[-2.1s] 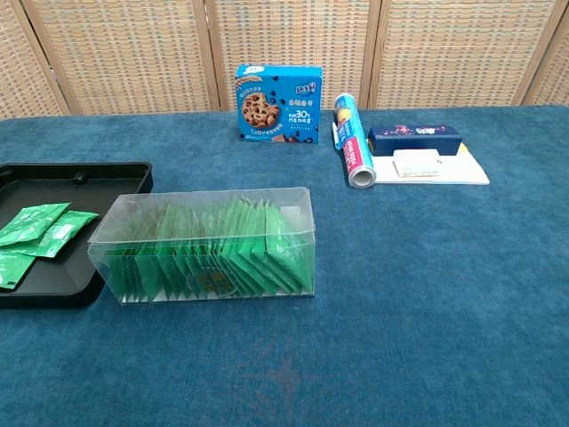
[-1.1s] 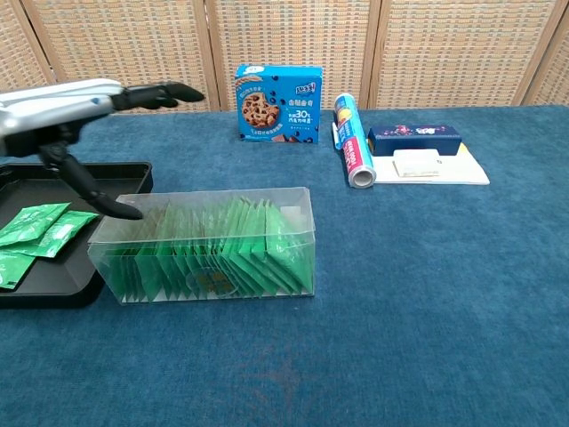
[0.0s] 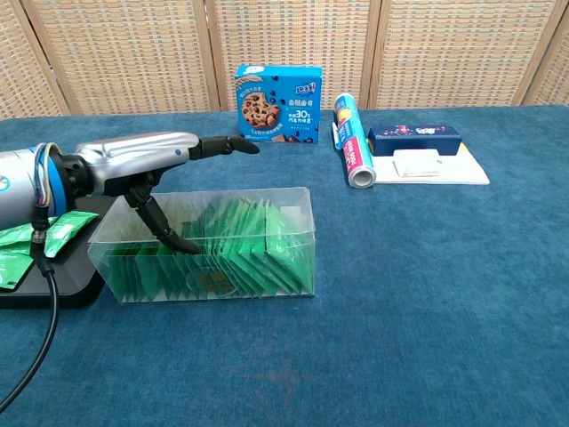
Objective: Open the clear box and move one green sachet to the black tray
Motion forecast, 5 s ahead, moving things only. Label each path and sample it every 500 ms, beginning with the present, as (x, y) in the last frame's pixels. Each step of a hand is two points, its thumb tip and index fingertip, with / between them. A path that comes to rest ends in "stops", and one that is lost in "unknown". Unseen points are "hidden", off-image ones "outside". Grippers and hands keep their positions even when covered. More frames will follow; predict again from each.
clear plastic box with hinged lid: (207, 245) (208, 239) (208, 231) (209, 225) (210, 223) (209, 226) (208, 227) (207, 228) (206, 229) stops
five-fingered robot hand: (201, 250)/(259, 150) (197, 200)/(243, 146) (180, 164)/(217, 137) (166, 155)/(198, 145) (157, 163)/(186, 165) (151, 156)/(181, 161) (145, 156)/(170, 167) (139, 158)/(166, 171) (133, 155)/(169, 169) (124, 147)/(150, 130) (123, 115)/(147, 95)

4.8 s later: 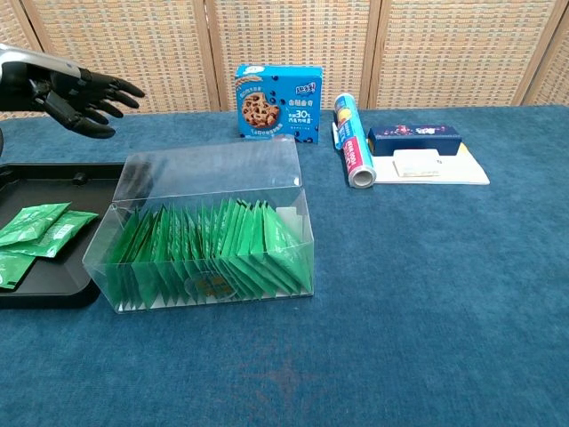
green tea sachet: (286, 247) (286, 247) (286, 247) (286, 247) (286, 247) (286, 247) (288, 247) (288, 247) (287, 245) (285, 233) (218, 138)
five-fingered robot hand: (115, 133)/(139, 107) (134, 88)/(160, 77) (227, 132)/(241, 126) (252, 189)/(266, 186) (255, 209)/(269, 205) (261, 213)/(274, 210) (265, 218)/(278, 214) (266, 223)/(276, 218) (266, 215)/(271, 211) (269, 188)/(272, 183) (184, 104)/(186, 99)

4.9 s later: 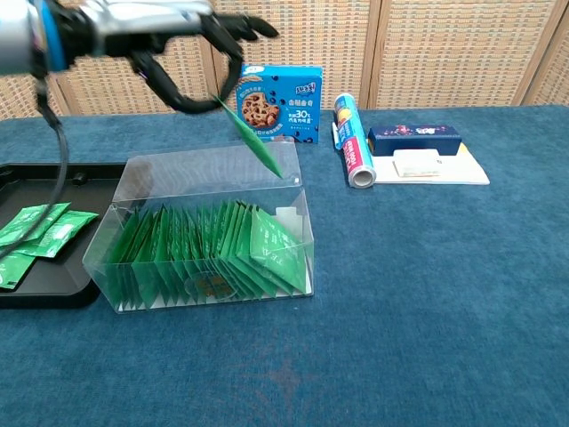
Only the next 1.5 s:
green tea sachet: (252, 140) (85, 130) (35, 202) (43, 253)
five-fingered robot hand: (220, 103)/(222, 99) (42, 106)/(41, 102) outside outside

